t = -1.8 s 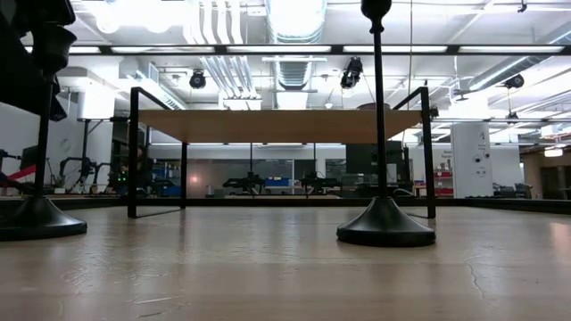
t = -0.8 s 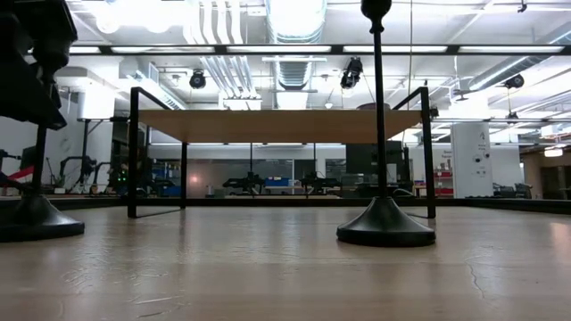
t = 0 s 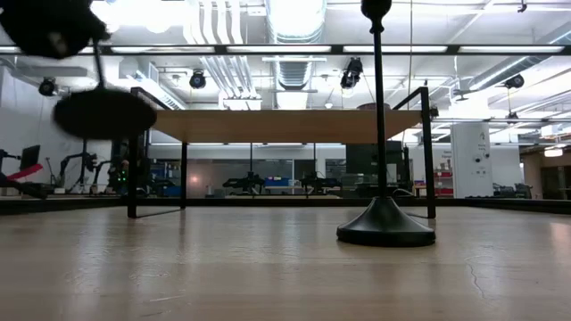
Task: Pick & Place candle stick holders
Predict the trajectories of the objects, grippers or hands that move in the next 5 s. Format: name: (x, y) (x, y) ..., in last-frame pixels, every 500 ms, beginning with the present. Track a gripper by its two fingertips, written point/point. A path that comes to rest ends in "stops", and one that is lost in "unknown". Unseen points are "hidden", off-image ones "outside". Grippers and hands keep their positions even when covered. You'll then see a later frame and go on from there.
short black candlestick holder: (97, 46) (168, 43) (190, 52) (195, 69) (202, 81) stops
robot's left gripper: (110, 25)/(110, 23) (168, 12)/(168, 12) (191, 31)/(191, 31) (192, 64)/(192, 64) (199, 82)/(199, 82) (202, 90)/(203, 90) (199, 91)/(200, 90) (192, 92)/(199, 90) (181, 81)/(190, 75) (182, 61)/(186, 49) outside

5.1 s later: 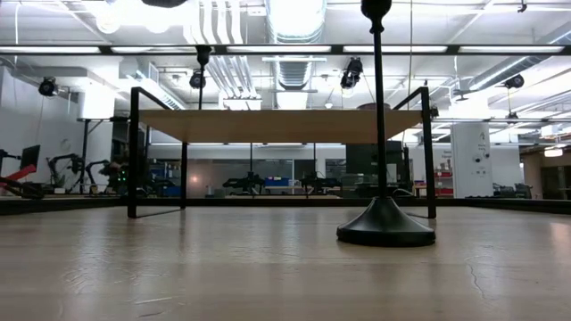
tall black candlestick holder: (382, 120) (382, 120) (382, 120) (382, 120) (382, 120) (382, 120) (382, 120) (381, 77) (327, 62) (259, 53) (191, 45)
robot's left gripper: outside (277, 39)/(278, 16) (330, 66)/(339, 50) (353, 55)/(366, 36) (360, 54)/(372, 32) (365, 58)/(378, 37) (369, 50)/(373, 44) (368, 19)/(368, 18) outside outside (189, 5)/(189, 4)

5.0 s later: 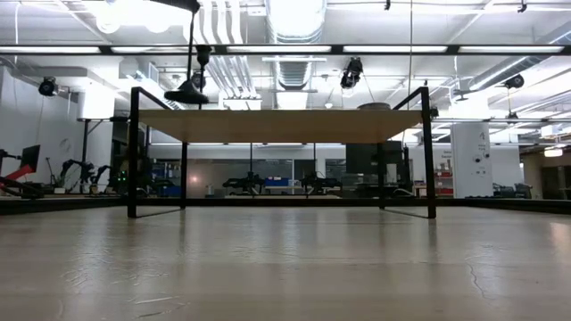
tall black candlestick holder: (191, 45) (188, 57) (188, 63) (191, 63) stops
robot's left gripper: (189, 5)/(189, 4) (185, 32)/(185, 32) (187, 39)/(187, 38) (188, 44)/(189, 43) (191, 58)/(194, 57) (187, 63)/(191, 61) (180, 64)/(190, 58) (182, 59)/(189, 48) outside outside outside

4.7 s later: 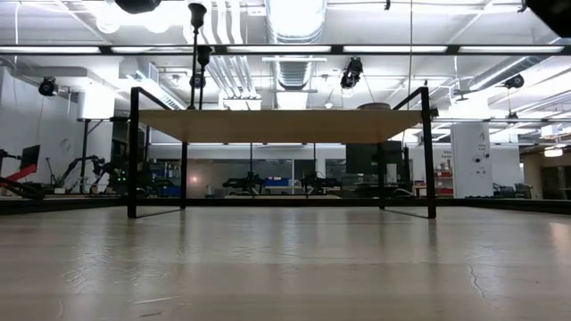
medium black candlestick holder: hidden hidden hidden hidden hidden (444, 31) (404, 13) (370, 8) (355, 14) (350, 21) (349, 21)
robot's left gripper: outside outside outside outside outside outside outside outside (339, 5)/outside (341, 8)/outside (345, 4)/outside

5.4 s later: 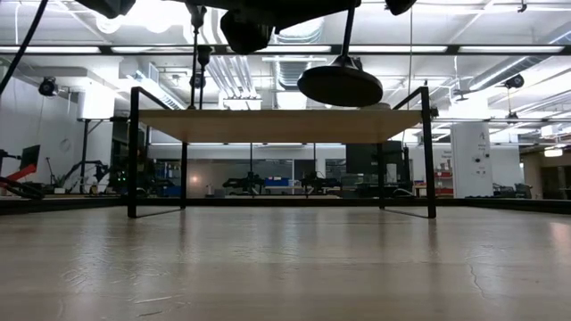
medium black candlestick holder: (350, 21) (343, 22) (297, 18) (235, 32) (184, 44) (181, 50) (179, 54) (176, 58) stops
robot's left gripper: (346, 0)/outside (338, 6)/(338, 5) outside (204, 21)/(204, 21) (183, 37)/(183, 37) (179, 52)/(179, 52) (179, 50)/(180, 50) (175, 52)/(176, 52) (176, 55)/(177, 55) (178, 60)/(178, 59) (177, 61)/(178, 61)
robot's right gripper: outside outside outside outside stops

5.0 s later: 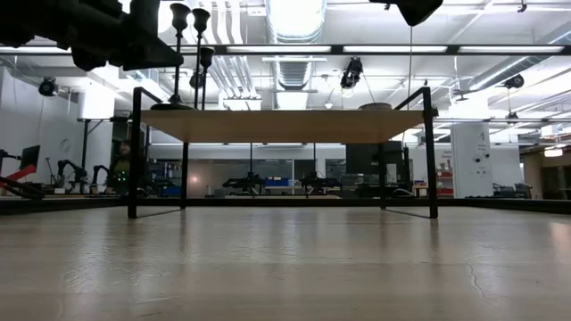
robot's left gripper: (177, 61)/(178, 61) (176, 62)/(177, 61) (175, 64)/(183, 59) (166, 59)/(175, 53) (164, 61)/(173, 57) (167, 64)/(174, 62) (171, 64)/(173, 63) (174, 72)/(177, 71) (173, 77)/(176, 76) (173, 77)/(183, 70) (166, 74)/(176, 68)

